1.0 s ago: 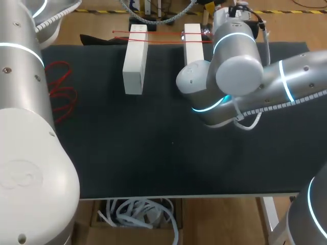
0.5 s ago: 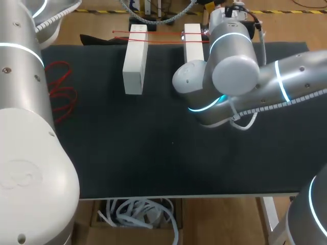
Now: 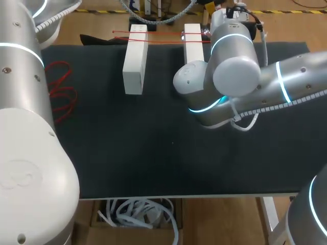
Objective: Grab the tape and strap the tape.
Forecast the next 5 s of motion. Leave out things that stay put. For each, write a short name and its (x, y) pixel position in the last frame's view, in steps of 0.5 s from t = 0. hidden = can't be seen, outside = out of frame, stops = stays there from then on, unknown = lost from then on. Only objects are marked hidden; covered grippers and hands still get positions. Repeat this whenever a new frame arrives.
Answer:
robot's right gripper: (238, 8) (236, 9) (234, 9) (232, 10) (231, 12) (229, 13) (227, 12) (225, 11) (223, 12) (222, 12) (224, 14)

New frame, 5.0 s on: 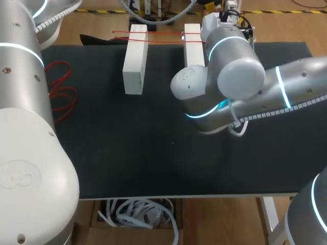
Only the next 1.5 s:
robot's right gripper: (224, 14) (247, 19) (273, 10) (275, 8)

